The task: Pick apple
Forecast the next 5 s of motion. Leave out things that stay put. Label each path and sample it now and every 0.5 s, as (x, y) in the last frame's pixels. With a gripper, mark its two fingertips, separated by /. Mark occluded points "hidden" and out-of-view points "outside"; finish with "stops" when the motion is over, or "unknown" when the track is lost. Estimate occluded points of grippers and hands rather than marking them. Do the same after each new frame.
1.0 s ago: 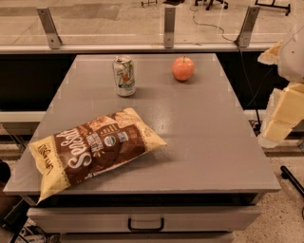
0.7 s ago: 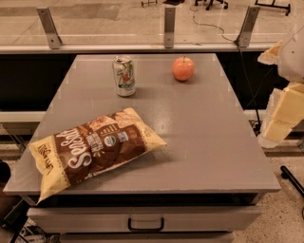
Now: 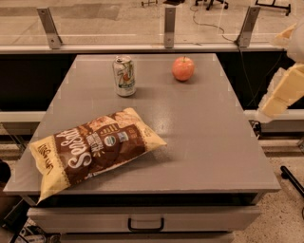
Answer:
robot gripper: (260, 119)/(273, 43) (248, 102)/(270, 33) (235, 85)/(267, 24) (225, 74)/(262, 20) (218, 75)/(254, 26) (207, 80)/(241, 37) (191, 88)/(223, 50) (182, 91)/(211, 56) (178, 87)/(204, 55) (177, 82)/(203, 51) (175, 80)/(200, 53)

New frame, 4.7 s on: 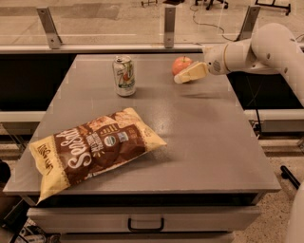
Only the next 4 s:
red apple: (183, 69) (183, 69) (183, 69) (181, 68) (179, 68) (176, 68) (179, 61) (187, 50) (197, 41)
robot gripper: (176, 80)/(203, 49) (174, 80)/(199, 54) (172, 80)/(194, 59) (171, 77)/(188, 60) (170, 75)/(183, 61) (167, 75)/(180, 61) (170, 68)/(184, 53) (176, 59)/(192, 43) (186, 50)/(202, 33)

